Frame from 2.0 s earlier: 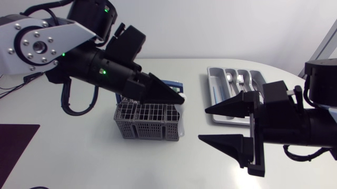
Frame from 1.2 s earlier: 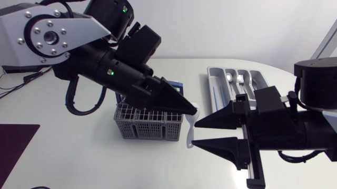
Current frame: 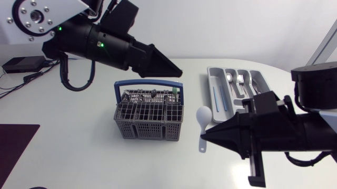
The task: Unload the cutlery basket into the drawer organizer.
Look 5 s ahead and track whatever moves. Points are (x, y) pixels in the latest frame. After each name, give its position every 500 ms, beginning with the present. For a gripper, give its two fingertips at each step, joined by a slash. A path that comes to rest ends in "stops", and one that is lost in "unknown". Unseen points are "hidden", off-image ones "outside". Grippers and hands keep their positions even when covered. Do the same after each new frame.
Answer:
white plastic spoon: (203, 127) (246, 103) (254, 110) (257, 112) (254, 120) stops
robot's left gripper: (171, 76)/(184, 82) (134, 74)/(154, 84) (113, 86)/(132, 95) (109, 94)/(128, 105) (106, 98)/(124, 109) (97, 113)/(113, 130) (107, 117)/(122, 135) (124, 115)/(128, 118) (126, 119)/(128, 121) (117, 134)/(119, 138) (116, 131)/(118, 134)
robot's right gripper: (200, 137)/(200, 137) (245, 108)/(245, 108) (257, 113)/(257, 113) (262, 114)/(262, 114) (258, 120)/(262, 110) (242, 112)/(251, 96) (199, 104)/(210, 92) (180, 110)/(181, 109) (179, 110)/(179, 110) (192, 87)/(192, 87) (176, 87)/(176, 87)

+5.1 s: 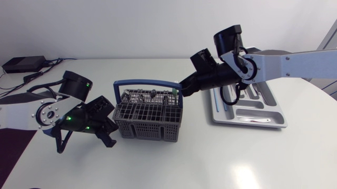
gray cutlery basket with blue handle: (148, 113) (155, 113) (157, 112) (155, 112) (150, 112) (145, 112) stops
green plastic spoon: (174, 100) hidden (180, 116) (175, 120) (166, 126) (158, 130) stops
metal spoon: (153, 101) (163, 102) (166, 104) (164, 105) (160, 107) (156, 109) stops
metal spoon: (128, 101) (147, 91) hidden (161, 91) stops
robot's left gripper: (116, 130)/(119, 133) (122, 108)/(125, 110) (125, 100)/(127, 103) (128, 100)/(131, 102) (136, 88)/(139, 89) (108, 86)/(118, 94) (99, 107)/(111, 124) (99, 106)/(111, 124) (99, 105)/(111, 125) (101, 106)/(112, 127) (127, 105)/(136, 136)
robot's right gripper: (175, 88)/(175, 88) (176, 107)/(176, 107) (197, 98)/(197, 98) (188, 118)/(188, 118) (164, 131)/(164, 131) (182, 111)/(187, 107) (172, 123)/(181, 114) (165, 127)/(173, 108) (172, 133)/(172, 107) (167, 133)/(163, 111) (176, 113)/(178, 94)

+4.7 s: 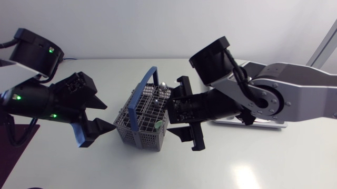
green plastic spoon: (158, 130) (157, 130) (157, 130) (157, 130) (135, 134) (125, 124) (117, 117) stops
metal spoon: (156, 109) (156, 109) (156, 109) (156, 109) (148, 115) (143, 114) (140, 113) stops
metal spoon: (163, 93) (163, 93) (163, 93) (163, 93) (167, 101) (167, 108) (167, 113) stops
robot's left gripper: (106, 111)/(116, 135) (136, 112)/(145, 140) (115, 125)/(124, 151) (116, 130)/(124, 151) (110, 123)/(119, 140) (103, 104)/(113, 118) (84, 82)/(95, 105) (108, 104)/(102, 133) (116, 102)/(102, 126) (118, 105)/(109, 118) (116, 110)/(111, 117)
robot's right gripper: (168, 131)/(164, 110) (179, 107)/(182, 96) (176, 80)/(177, 78) (172, 89)/(172, 89) (174, 101)/(174, 101) (173, 118)/(173, 117) (178, 117)/(186, 106) (181, 121)/(190, 104) (178, 125)/(187, 106) (179, 128)/(188, 109) (183, 130)/(191, 110)

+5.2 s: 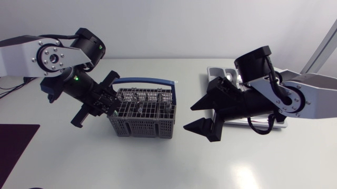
green plastic spoon: (119, 118) (117, 115) (137, 108) (158, 100) (179, 92) (190, 91) (193, 91) (192, 91) (189, 90) (190, 90) (213, 106)
robot's left gripper: (115, 112)/(112, 116) (112, 108)/(111, 109) (104, 92)/(103, 94) (113, 69)/(113, 71) (165, 85)/(166, 86) (175, 84)/(176, 85) (176, 84)/(177, 84) (177, 85)/(178, 86) (177, 86)/(178, 87) (154, 59)/(173, 65) (119, 71)/(137, 86)
robot's right gripper: (183, 130)/(191, 110) (185, 130)/(193, 109) (185, 133)/(194, 108) (189, 131)/(203, 102) (190, 116)/(211, 90) (182, 105)/(200, 84) (182, 101)/(194, 86) (183, 92)/(191, 82) (186, 88)/(187, 87) (188, 88)/(189, 87) (214, 107)/(215, 105)

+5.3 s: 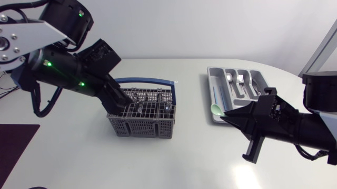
green plastic spoon: (228, 117) (241, 117) (251, 109) (259, 105) (257, 113) (256, 118) (256, 120) (256, 120) hidden hidden hidden
metal spoon: (140, 113) hidden hidden hidden hidden hidden hidden (137, 96) (135, 84) (154, 95) (168, 97)
robot's left gripper: (119, 91)/(133, 109) (129, 96)/(142, 112) (132, 99)/(142, 112) (135, 105)/(143, 115) (138, 109)/(141, 112) (140, 109)/(142, 111) (138, 103)/(139, 104) (128, 89)/(130, 90) (123, 74)/(125, 75) (140, 88)/(142, 89) (156, 88)/(157, 89)
robot's right gripper: (220, 117)/(221, 115) (232, 119)/(232, 117) (244, 109)/(245, 108) (252, 106)/(252, 105) (252, 116)/(252, 115) (255, 118)/(255, 111) (259, 118)/(260, 100) (248, 108)/(255, 83) (206, 114)/(218, 84) (176, 114)/(191, 88) (165, 110)/(178, 91)

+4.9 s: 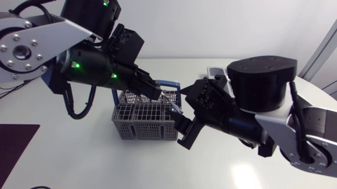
metal spoon: (167, 98) (170, 93) (170, 93) (173, 97) (191, 109) (235, 111) (261, 112) (256, 111) hidden hidden hidden
robot's left gripper: (154, 89)/(155, 90) (158, 86)/(160, 86) (158, 86)/(160, 86) (155, 83)/(164, 88) (133, 45)/(155, 57) (153, 64)/(165, 90) (164, 86)/(163, 115) (170, 101)/(162, 127) (171, 106)/(162, 131) stops
robot's right gripper: (167, 112)/(180, 92) (163, 100)/(171, 89) (168, 94)/(168, 93) (166, 96)/(166, 96) (195, 112)/(195, 112) (243, 122)/(243, 122) (259, 110)/(259, 110) (253, 111)/(253, 111) (251, 118)/(251, 115) (255, 121)/(256, 101) (220, 118)/(226, 100)

